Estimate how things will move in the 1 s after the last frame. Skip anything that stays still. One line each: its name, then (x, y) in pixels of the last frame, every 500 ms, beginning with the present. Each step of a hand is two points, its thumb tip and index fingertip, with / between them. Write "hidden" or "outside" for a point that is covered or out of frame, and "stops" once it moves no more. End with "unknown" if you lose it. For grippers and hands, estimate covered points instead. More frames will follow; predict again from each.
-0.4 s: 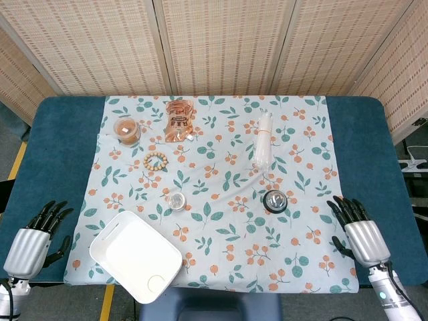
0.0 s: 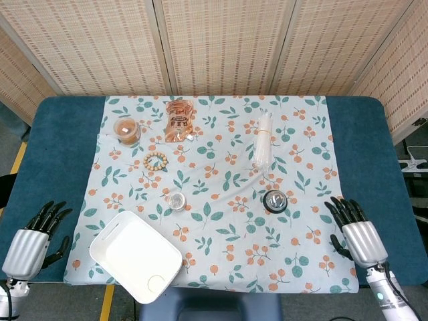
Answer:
right robot hand: (332, 235)/(325, 203) (309, 215)/(294, 187) (287, 212)/(271, 186)

